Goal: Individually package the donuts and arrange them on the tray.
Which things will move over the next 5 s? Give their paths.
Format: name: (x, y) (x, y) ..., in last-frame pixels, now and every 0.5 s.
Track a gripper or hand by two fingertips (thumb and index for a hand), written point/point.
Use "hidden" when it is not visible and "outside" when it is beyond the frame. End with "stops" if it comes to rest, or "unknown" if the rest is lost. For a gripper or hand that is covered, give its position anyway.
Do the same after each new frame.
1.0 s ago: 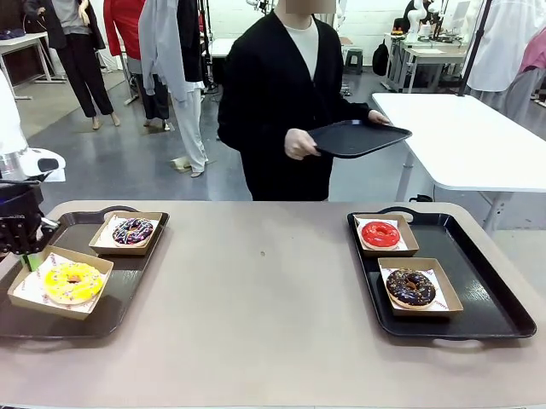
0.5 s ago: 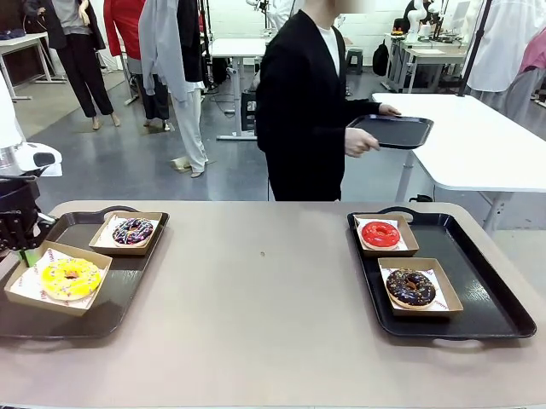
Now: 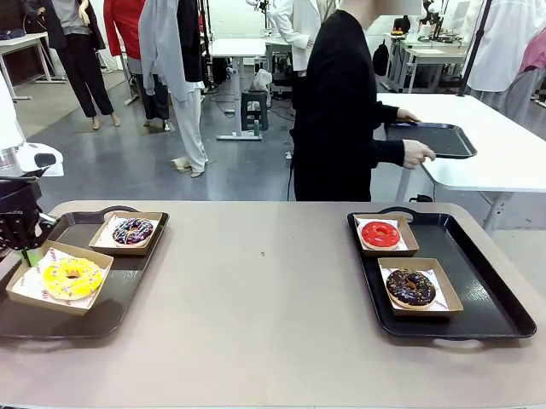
yellow donut in paper box: (61, 278) (70, 279) (78, 280) (80, 280) (79, 285) stops
empty black tray: (429, 140) (446, 147) (466, 157) stops
hand on the left: (434, 153)/(432, 160) (461, 161)/(457, 167) (483, 170)/(478, 176) (494, 169)/(490, 176) (485, 167)/(483, 175) stops
hand on the right: (419, 121)/(413, 123) (426, 128)/(419, 130) (441, 137)/(444, 135) (446, 139)/(450, 136) (444, 136)/(449, 136) stops
robot's left gripper: (31, 264)/(31, 264) (41, 268)/(41, 268) (51, 270)/(51, 270) (71, 266)/(37, 266) (69, 265)/(38, 264) (60, 249)/(21, 249) (49, 243)/(4, 243) (49, 244)/(4, 244) (49, 244)/(4, 244) (50, 242)/(5, 243) (24, 194)/(0, 226)

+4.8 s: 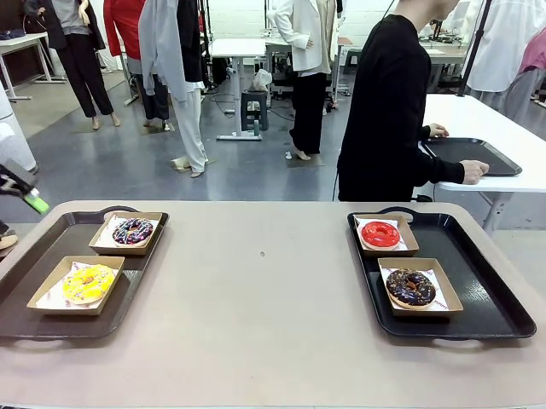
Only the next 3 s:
robot's left gripper: (43, 214)/(6, 233) outside outside outside stops

